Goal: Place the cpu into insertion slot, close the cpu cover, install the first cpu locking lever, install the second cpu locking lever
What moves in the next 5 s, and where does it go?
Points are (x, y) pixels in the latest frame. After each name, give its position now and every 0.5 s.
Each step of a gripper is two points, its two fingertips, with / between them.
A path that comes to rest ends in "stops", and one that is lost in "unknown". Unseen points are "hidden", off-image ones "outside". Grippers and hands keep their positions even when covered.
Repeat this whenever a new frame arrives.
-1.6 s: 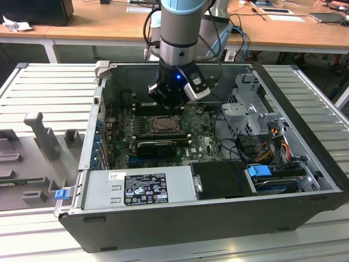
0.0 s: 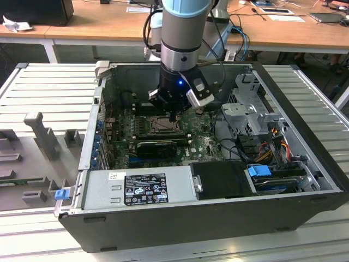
gripper: (172, 121)/(172, 121) (173, 125)/(173, 125) (167, 127)/(167, 127) (159, 129)/(159, 129) (157, 132)/(156, 132) (154, 133)/(154, 133) (152, 133)/(152, 133) stops

